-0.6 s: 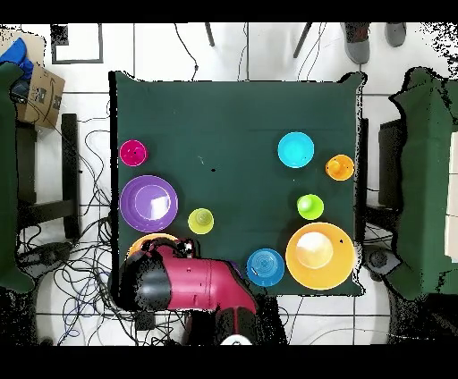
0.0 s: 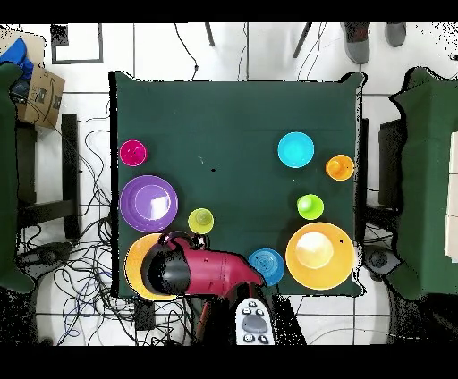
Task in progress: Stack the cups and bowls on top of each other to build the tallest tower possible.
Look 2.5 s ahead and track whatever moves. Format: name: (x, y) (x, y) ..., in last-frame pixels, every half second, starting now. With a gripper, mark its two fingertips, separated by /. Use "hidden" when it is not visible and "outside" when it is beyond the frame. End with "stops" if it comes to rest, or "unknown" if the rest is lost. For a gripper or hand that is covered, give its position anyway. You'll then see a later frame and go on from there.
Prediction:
large orange bowl: (158, 267) (158, 267) (156, 273) (160, 274) (156, 275) (141, 301)
gripper: (178, 235)/(193, 235) (181, 232)/(195, 232) (179, 240)/(192, 240) (179, 252)/(192, 253) (177, 253)/(189, 253) (168, 250)/(181, 250)

